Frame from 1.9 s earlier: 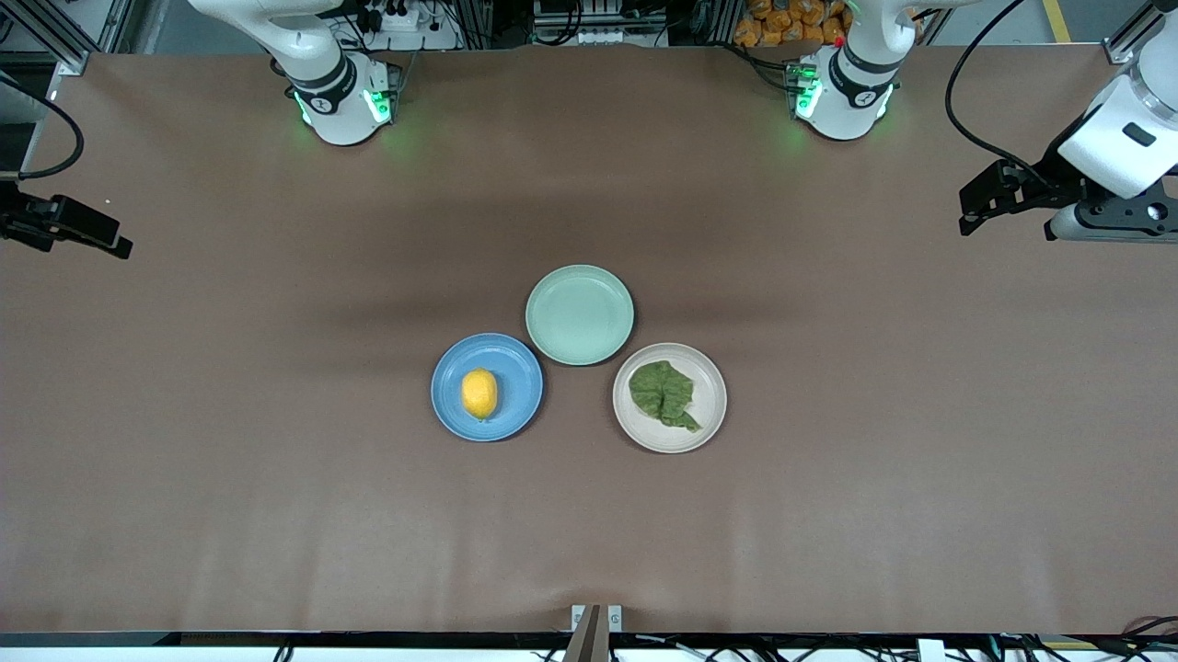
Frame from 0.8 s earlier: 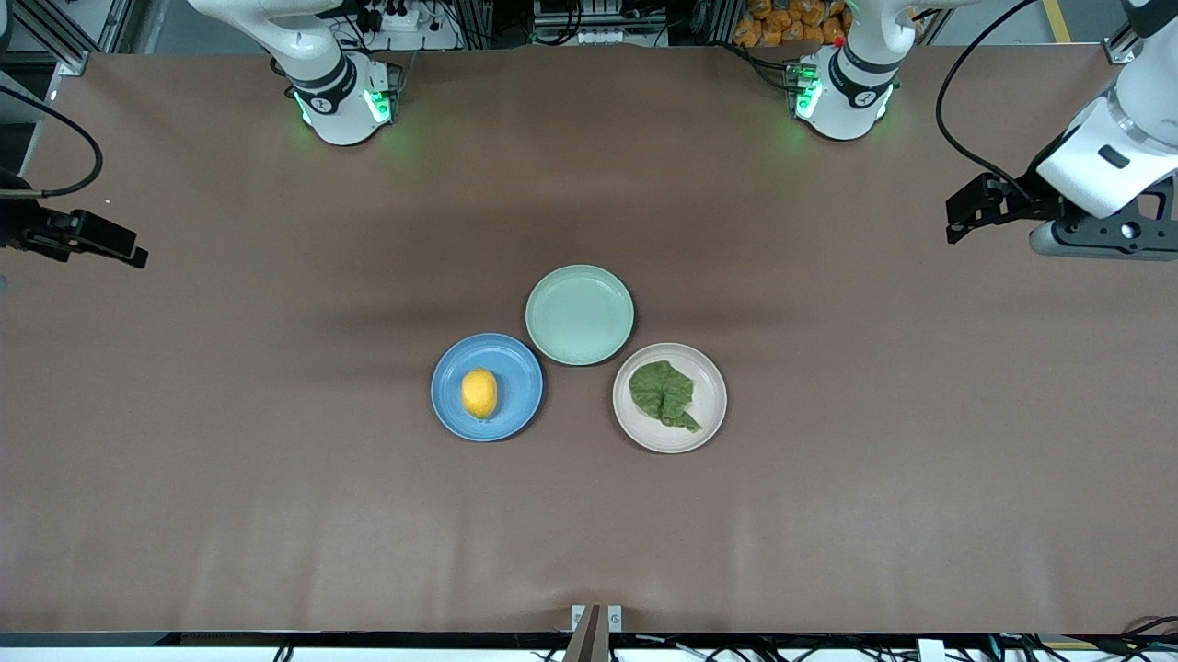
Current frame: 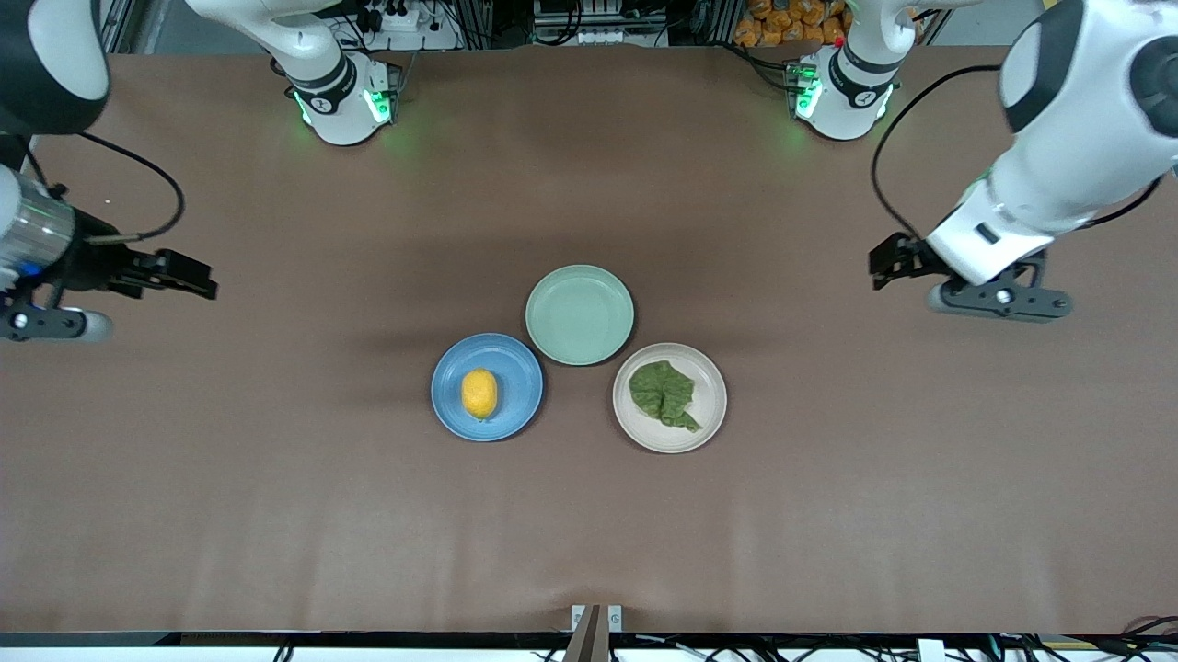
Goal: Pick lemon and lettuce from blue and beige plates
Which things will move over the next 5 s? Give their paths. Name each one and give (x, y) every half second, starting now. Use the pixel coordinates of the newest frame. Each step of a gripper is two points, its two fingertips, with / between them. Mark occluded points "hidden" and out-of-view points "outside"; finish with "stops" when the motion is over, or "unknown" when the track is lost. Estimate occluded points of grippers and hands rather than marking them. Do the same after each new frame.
yellow lemon: (479, 393) (479, 393) (479, 393) (479, 393) (479, 393) (479, 394) (479, 395) (480, 395) (480, 396) (474, 399) (433, 399)
robot's left gripper: (878, 285)/(946, 292) (790, 321)/(852, 323) (730, 357)/(787, 353) (681, 381)/(734, 375) (661, 398)/(710, 393) (648, 405)/(696, 401) (640, 410)/(688, 405) (649, 411)/(666, 409) (662, 410)/(663, 409) (682, 388)/(683, 388) (703, 370)/(705, 370)
robot's right gripper: (146, 291)/(213, 291) (237, 325)/(301, 326) (310, 346)/(368, 350) (381, 362)/(435, 372) (422, 376)/(471, 389) (451, 382)/(499, 393) (450, 390)/(498, 399) (457, 388)/(504, 397) (466, 391)/(498, 397) (463, 395)/(495, 401) (422, 393)/(455, 399)

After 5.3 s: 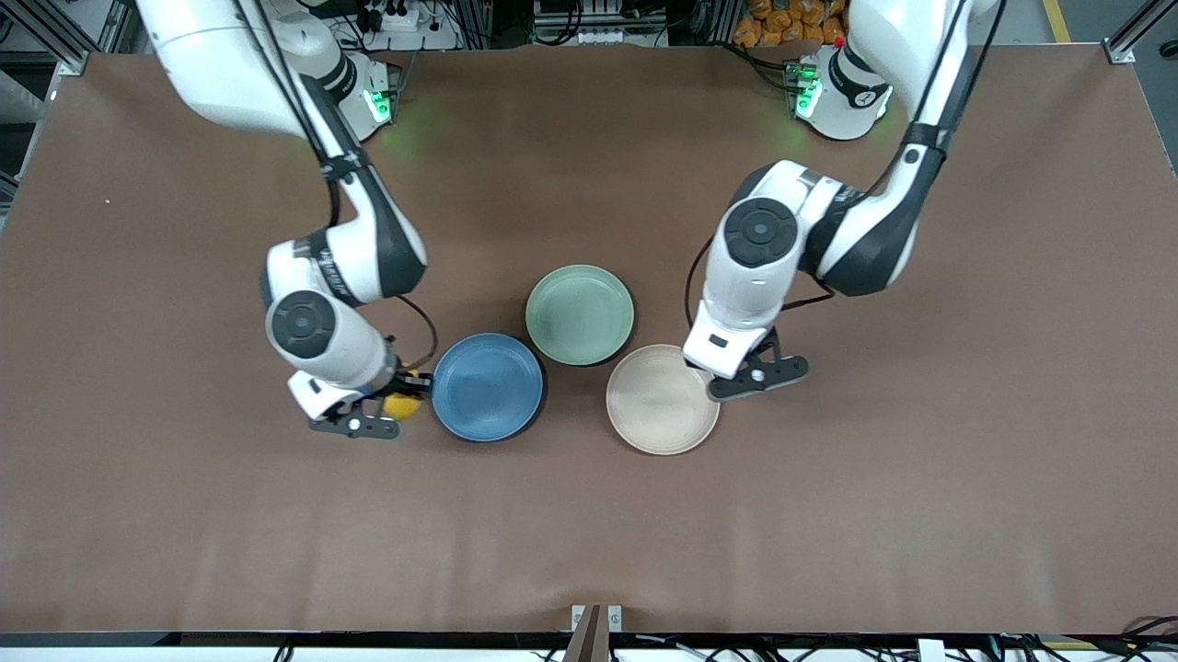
yellow lemon: (401, 397) (349, 380) (308, 371) (277, 364) (270, 360) (272, 361) stops
green lettuce leaf: hidden (782, 344) (850, 362) (858, 390) stops
robot's left gripper: (721, 369)/(723, 369) (781, 371)/(783, 371) (870, 375)/(874, 375) (878, 376)/(915, 372) (862, 371)/(921, 366) (862, 336)/(920, 330) (865, 302)/(923, 296) (887, 318)/(949, 312) (915, 293)/(983, 285) (938, 264)/(1011, 256) (950, 229)/(1025, 222)
robot's right gripper: (385, 389)/(419, 393) (337, 375)/(371, 375) (294, 365)/(329, 363) (258, 359)/(291, 355) (258, 359)/(290, 355) (259, 361)/(291, 358) (268, 366)/(299, 363) (264, 368)/(303, 365) (240, 367)/(290, 363) (213, 356)/(266, 355) (187, 331)/(244, 330)

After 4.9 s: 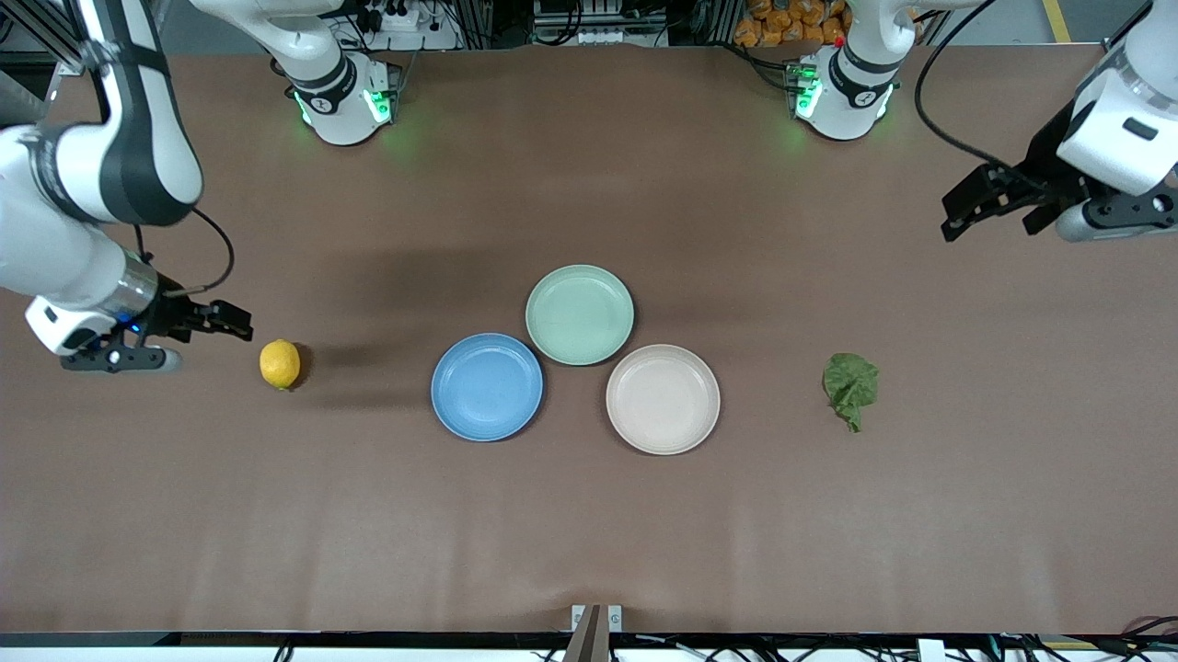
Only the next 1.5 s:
robot's left gripper: (947, 237)/(1021, 231) (953, 223)/(1029, 216) (968, 225)/(1043, 217) (969, 225)/(1045, 216)
robot's right gripper: (192, 338)/(249, 336) (166, 299)/(227, 296) (103, 274)/(173, 271) (33, 256)/(108, 261)

